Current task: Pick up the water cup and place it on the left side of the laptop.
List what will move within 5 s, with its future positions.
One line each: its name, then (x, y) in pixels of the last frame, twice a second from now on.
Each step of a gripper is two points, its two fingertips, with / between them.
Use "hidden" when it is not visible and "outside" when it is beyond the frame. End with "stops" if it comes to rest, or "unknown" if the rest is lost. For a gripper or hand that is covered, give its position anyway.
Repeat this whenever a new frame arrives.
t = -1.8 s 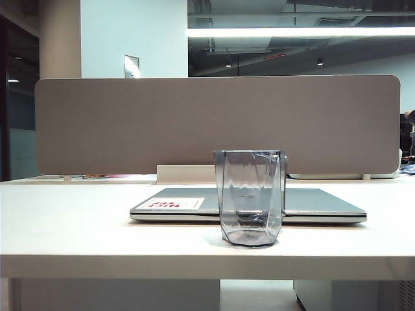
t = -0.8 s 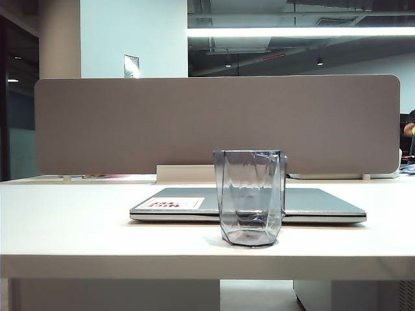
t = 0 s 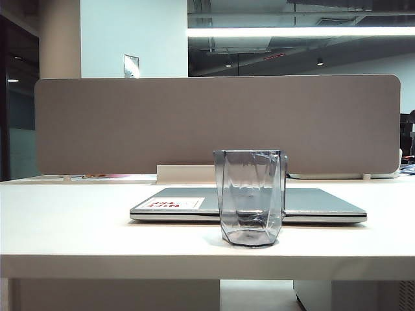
clear glass cup with handle: (250, 197) (250, 197) (250, 197) (250, 197) (250, 197) (250, 197) (250, 197) (251, 196) (251, 195) (212, 147) (159, 103)
robot's right gripper: outside outside (370, 63)/(372, 64) (326, 155)/(342, 159) (312, 175)/(326, 177) (287, 180)/(299, 180) (278, 176)/(292, 176) (279, 175)/(286, 175) (281, 176)/(282, 176) (233, 126)/(234, 126) (186, 89)/(187, 89)

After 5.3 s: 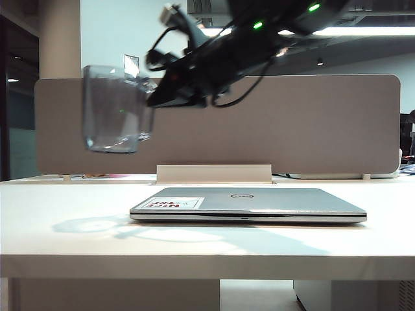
clear glass cup with handle: (117, 109) (100, 146) (99, 166) (104, 179) (104, 180) (100, 183) stops
robot's right gripper: (150, 104)/(151, 104) (132, 143)/(133, 143) (131, 158)/(131, 158) (135, 168)/(136, 168) (130, 172)/(138, 173) (125, 172)/(143, 174) (129, 170)/(147, 171) (157, 152)/(163, 152) (174, 70)/(175, 70) outside outside

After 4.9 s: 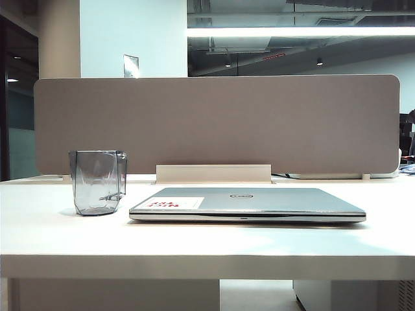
clear glass cup with handle: (98, 182) (98, 182) (98, 182) (98, 182) (98, 182) (101, 182) (103, 182) (110, 183) (123, 181) stops
robot's left gripper: outside outside (15, 131)/(16, 131) (55, 146)/(56, 146) (69, 161)/(70, 161) (81, 167)/(82, 167) (78, 183)/(79, 182) (83, 184)/(84, 184) (98, 179)/(99, 179) (82, 183)/(86, 182) (82, 161)/(88, 161)

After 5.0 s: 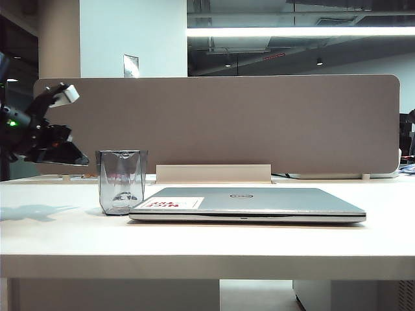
clear glass cup with handle: (122, 182) (122, 182) (122, 182) (124, 180) (130, 174) (127, 173) (122, 170) (118, 171) (112, 172) (112, 173) (111, 177)
robot's left gripper: (82, 161)/(88, 161) (103, 163)/(107, 162) (110, 172)/(113, 171) (118, 171)/(121, 171) (127, 172)/(128, 172) (119, 174)/(119, 174) (107, 164)/(108, 164) (104, 164)/(105, 164) (97, 174)/(98, 173) (98, 177)/(100, 176) (92, 166)/(96, 165)

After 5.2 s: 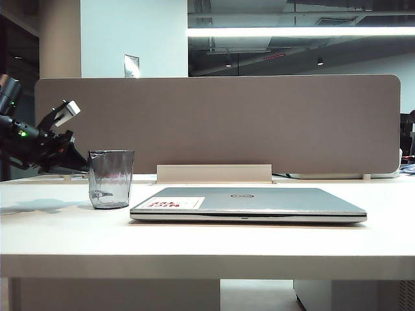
robot's left gripper: (90, 170)/(93, 169) (81, 175)/(84, 173) (73, 146)/(74, 146) (92, 138)/(92, 138) (99, 150)/(100, 149) (98, 153)/(99, 153) (95, 162)/(95, 162) (94, 148)/(95, 147) (103, 150)/(104, 149) (96, 159)/(97, 158) (82, 148)/(83, 148)

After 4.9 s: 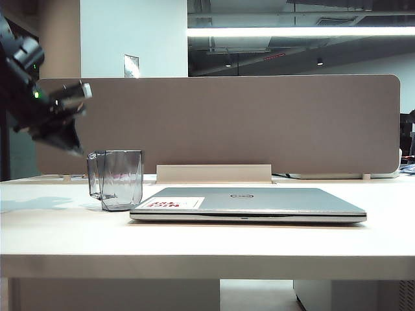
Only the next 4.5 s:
robot's left gripper: (82, 155)/(83, 154) (74, 122)/(75, 121) (66, 107)/(67, 107) (57, 98)/(59, 98) (47, 82)/(48, 82) (50, 76)/(51, 75) (47, 55)/(48, 55) (36, 20)/(37, 20) outside outside

